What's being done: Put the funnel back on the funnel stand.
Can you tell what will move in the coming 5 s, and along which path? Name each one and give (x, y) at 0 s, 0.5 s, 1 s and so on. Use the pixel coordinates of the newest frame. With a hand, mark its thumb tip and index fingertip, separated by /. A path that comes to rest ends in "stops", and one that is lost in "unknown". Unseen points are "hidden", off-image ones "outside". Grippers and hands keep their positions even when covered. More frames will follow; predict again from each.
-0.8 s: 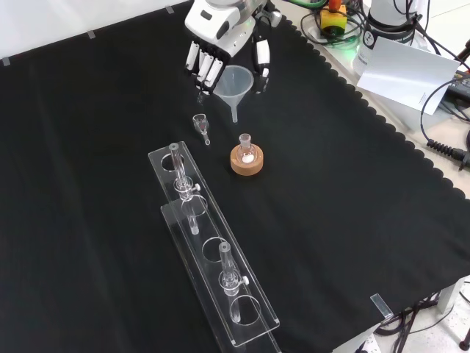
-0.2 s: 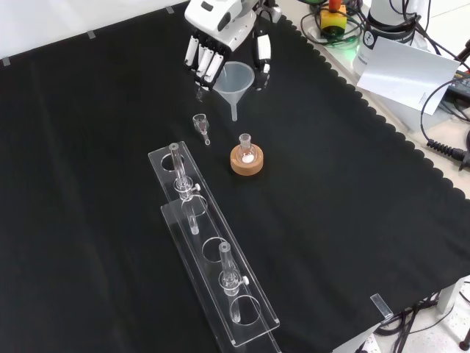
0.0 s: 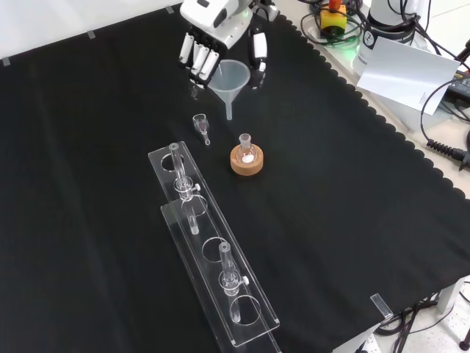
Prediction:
translucent plastic funnel: (228, 81) (199, 71) (171, 74) (161, 86) (164, 101) (163, 110) (159, 118) (157, 126) (158, 132) (160, 137) (164, 147)
white robot hand: (254, 85)/(195, 94) (227, 77)/(164, 83) (201, 81)/(134, 86) (191, 92)/(124, 99) (194, 106)/(128, 116) (193, 114)/(126, 126) (189, 121)/(123, 134) (187, 128)/(122, 142) (188, 134)/(123, 149) (189, 138)/(125, 155) (192, 139)/(126, 158)

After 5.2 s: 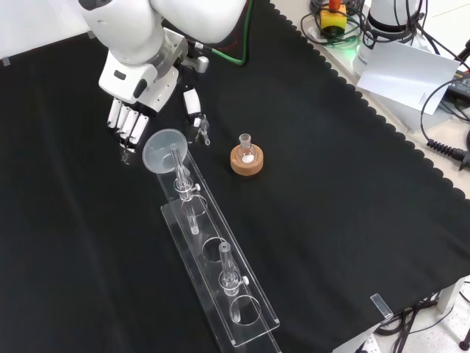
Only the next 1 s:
white robot hand: (194, 140)/(126, 159) (213, 121)/(148, 136) (233, 102)/(169, 113)

